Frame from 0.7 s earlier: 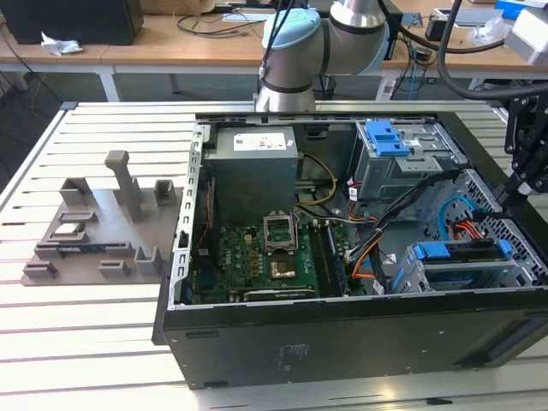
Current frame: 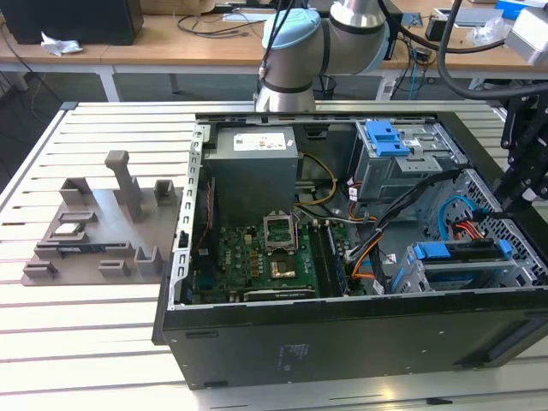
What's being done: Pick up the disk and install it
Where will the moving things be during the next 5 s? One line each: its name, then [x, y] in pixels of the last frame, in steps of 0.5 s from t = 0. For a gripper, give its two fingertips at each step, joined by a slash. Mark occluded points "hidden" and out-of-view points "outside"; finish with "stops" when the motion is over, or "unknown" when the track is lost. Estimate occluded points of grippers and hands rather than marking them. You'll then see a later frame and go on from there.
blue SATA cable: [455, 212] [455, 212] [454, 212] [453, 212] [453, 212] [452, 215] [451, 218] [449, 220] stops
gripper: [499, 202]/[500, 202] [494, 196]/[503, 210] [470, 208]/[478, 221] [473, 212]/[475, 217] [473, 212]/[475, 217] [471, 220]/[474, 224] [469, 228]/[471, 232] [465, 233]/[468, 237] [464, 236]/[466, 240] [463, 238]/[465, 242] [461, 240]/[463, 245]

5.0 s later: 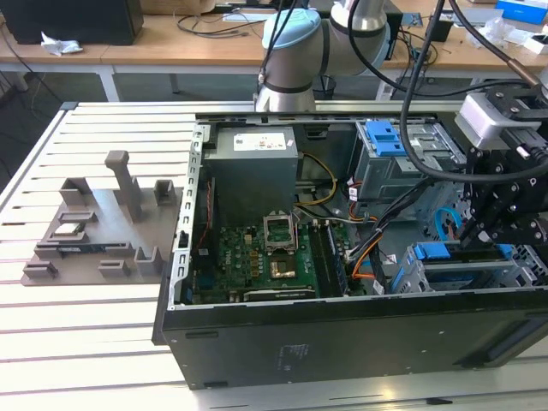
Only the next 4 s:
gripper: [461, 240]/[463, 245] [461, 237]/[464, 241] [462, 237]/[464, 242] [462, 237]/[464, 242] [462, 237]/[464, 241] [460, 239]/[462, 244] [458, 237]/[463, 247] [463, 230]/[468, 240] [470, 227]/[470, 228]

